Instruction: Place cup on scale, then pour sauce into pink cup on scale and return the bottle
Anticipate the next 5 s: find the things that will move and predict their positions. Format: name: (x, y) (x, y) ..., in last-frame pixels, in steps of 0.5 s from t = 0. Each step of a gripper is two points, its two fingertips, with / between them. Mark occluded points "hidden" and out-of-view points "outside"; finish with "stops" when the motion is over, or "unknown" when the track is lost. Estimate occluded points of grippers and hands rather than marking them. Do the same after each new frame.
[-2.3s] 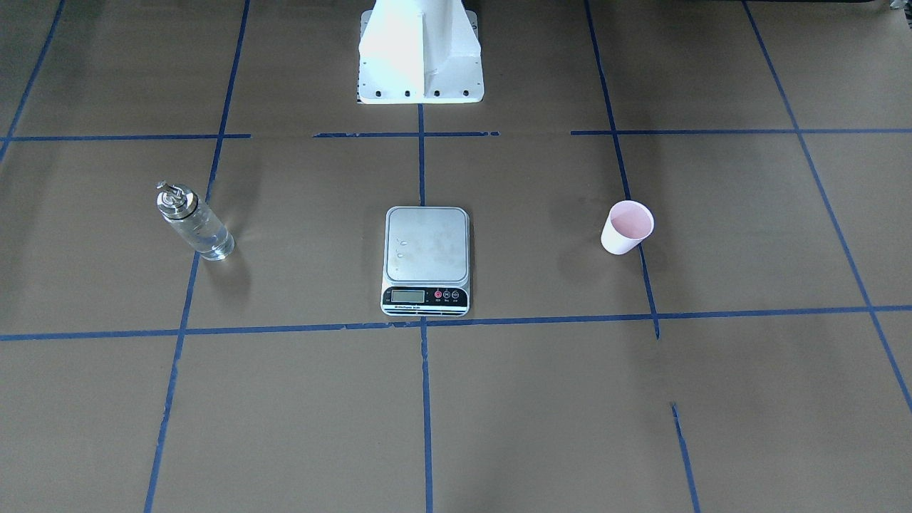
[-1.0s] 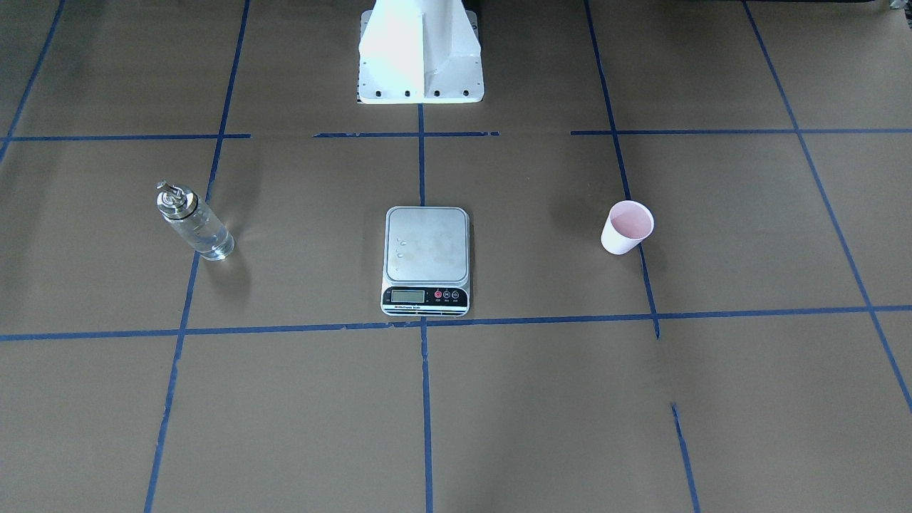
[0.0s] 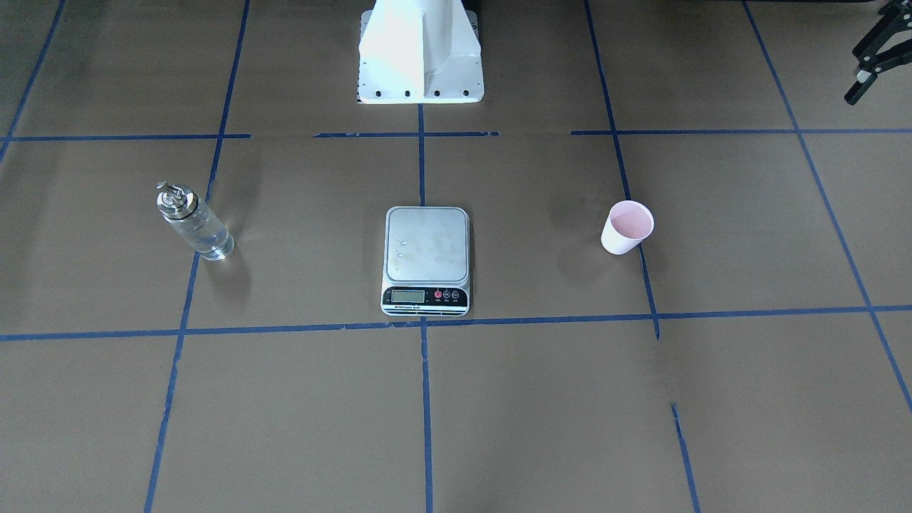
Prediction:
pink cup: (627, 227) (627, 227) (627, 227) (627, 227) (627, 227) (627, 227) (627, 227) (627, 227) (625, 225) (614, 220) (576, 200)
robot's left gripper: outside/(852, 102) (836, 162)/(779, 156) (736, 169)/(687, 167) (689, 181)/(644, 187) (679, 201)/(633, 209) (678, 211)/(633, 221) (677, 216)/(633, 225) (668, 213)/(625, 221) (654, 216)/(630, 221) (639, 215)/(638, 215) (622, 188)/(620, 188)

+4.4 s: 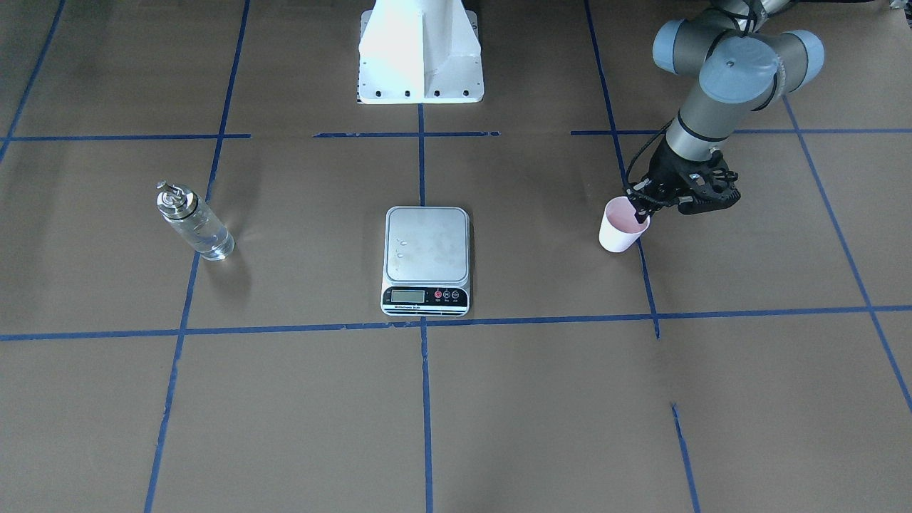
pink cup: (623, 224) (584, 204) (543, 188) (470, 206) (438, 222) (432, 224) stops
robot's left gripper: (641, 218)/(640, 218) (630, 192)/(629, 192) (564, 180)/(562, 180) (489, 196)/(488, 197) (455, 212)/(453, 213) (449, 212)/(447, 213) (446, 216)/(443, 218) (464, 198)/(422, 213) (496, 183)/(448, 197) (529, 173)/(478, 184) (569, 183)/(516, 192)
robot's right gripper: outside outside outside outside outside outside outside (7, 131)/outside (107, 117)/(49, 120) (188, 120)/(130, 118) (223, 123)/(167, 122)

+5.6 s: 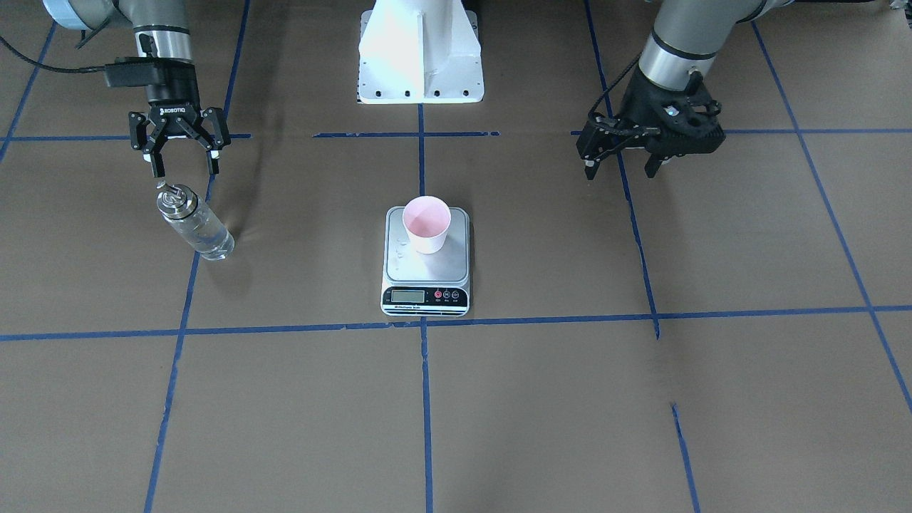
robot's left gripper: (644, 174)/(589, 175) (691, 176)/(633, 174) (693, 175)/(634, 173) (691, 175)/(633, 173) stops
robot's right gripper: (213, 173)/(162, 176) (202, 188)/(153, 195) (226, 197)/(176, 205) (233, 204)/(182, 210) (225, 211)/(172, 216) (228, 215)/(174, 221) (221, 225)/(168, 230) (230, 228)/(176, 233) (228, 231)/(175, 236) (220, 237)/(181, 241) (215, 229)/(174, 234)

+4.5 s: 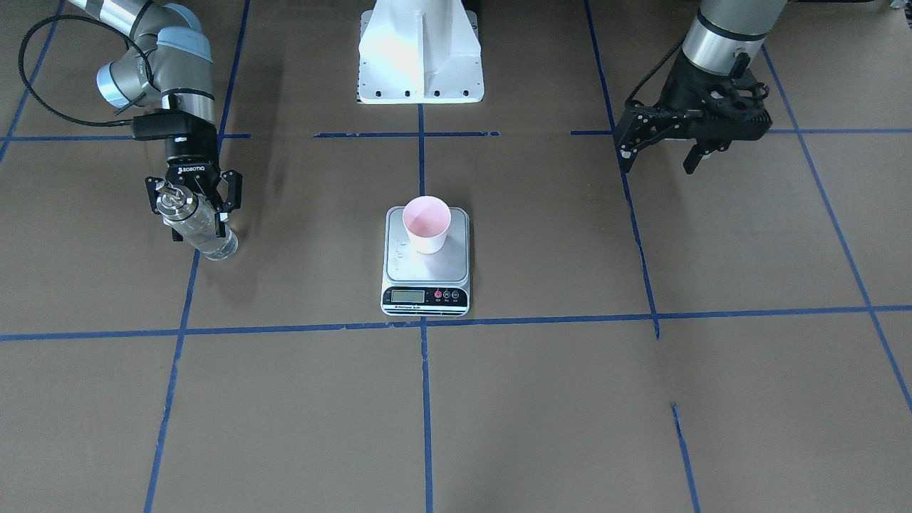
clear glass bottle with metal spout: (198, 222) (186, 223) (174, 223) (161, 224) (188, 223) (215, 222) (249, 227) (284, 234) (312, 235) (321, 226) (324, 222)
robot's left gripper: (685, 170)/(626, 168) (689, 169)/(630, 167) (708, 170)/(649, 169) (750, 177)/(687, 175) (854, 189)/(781, 182) outside/(898, 202) outside outside outside stops
robot's right gripper: (219, 237)/(181, 241) (215, 228)/(173, 234) (203, 230)/(157, 233) (186, 244)/(136, 240) (209, 240)/(160, 235) (236, 240)/(189, 235) (278, 254)/(236, 247) (315, 258)/(279, 251) (327, 252)/(295, 243) (336, 243)/(310, 230) (338, 239)/(319, 222)

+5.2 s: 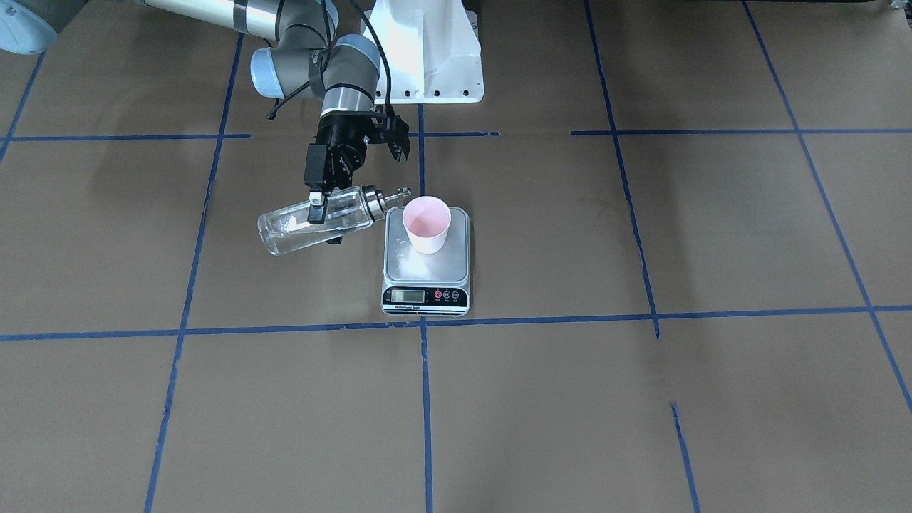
clear glass bottle with metal spout: (325, 221) (324, 220) (322, 219) (321, 218) (322, 217) (323, 215) (326, 212) (329, 209) (332, 202) (333, 196) (333, 190)
robot's right gripper: (333, 239)/(318, 221) (325, 238)/(317, 218) (323, 238)/(318, 218) (324, 237)/(319, 217) (325, 236)/(320, 216) (327, 235)/(321, 214) (329, 233)/(321, 211) (335, 229)/(324, 208) (339, 226)/(326, 205) (348, 214)/(322, 196) (357, 210)/(322, 198)

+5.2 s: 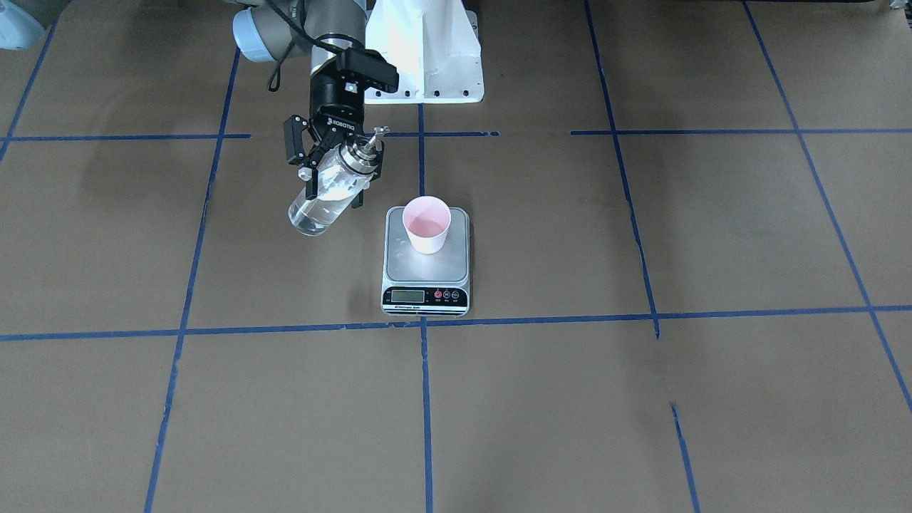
clear glass bottle with metal spout: (333, 188) (293, 187) (252, 197) (211, 208) (184, 216) (174, 220) stops
robot's right gripper: (356, 203)/(316, 196) (321, 201)/(277, 201) (270, 219)/(226, 218) (234, 227)/(193, 224) (194, 237)/(154, 232) (186, 243)/(146, 238) (191, 244)/(151, 239) stops

